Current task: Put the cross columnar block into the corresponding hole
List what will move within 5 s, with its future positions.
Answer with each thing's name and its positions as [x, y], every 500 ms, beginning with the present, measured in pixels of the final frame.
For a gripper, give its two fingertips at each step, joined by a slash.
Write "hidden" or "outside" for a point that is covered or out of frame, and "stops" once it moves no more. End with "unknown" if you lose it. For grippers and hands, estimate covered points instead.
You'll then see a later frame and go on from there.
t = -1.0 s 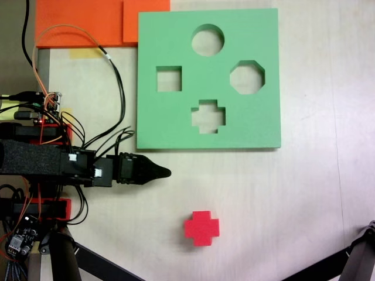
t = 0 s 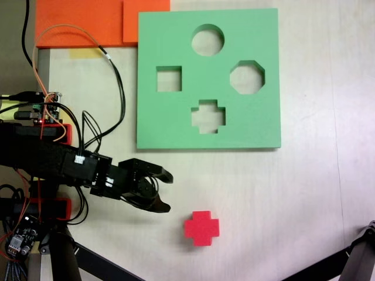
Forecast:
red cross-shaped block: [202, 228] [202, 228] [202, 228] [202, 228] [202, 228] [205, 226] [200, 223] [201, 187] [203, 144] [206, 109] [206, 110]
black robot gripper: [172, 180]/[170, 208] [182, 187]/[178, 220] [191, 193]/[186, 231] [200, 199]/[194, 242] [205, 206]/[200, 245] [208, 211]/[203, 242] [202, 208]/[198, 237] [201, 172]/[197, 202] [202, 129]/[199, 159] [203, 95]/[200, 125] [204, 96]/[201, 126]

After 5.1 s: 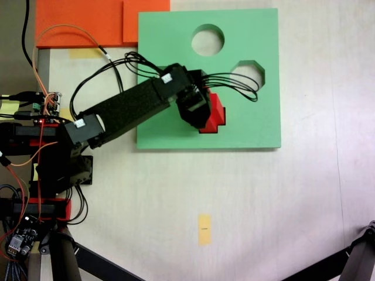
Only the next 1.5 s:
black robot gripper: [204, 96]/[202, 126] [204, 94]/[201, 134] [196, 105]/[196, 108] [177, 153]/[177, 156]

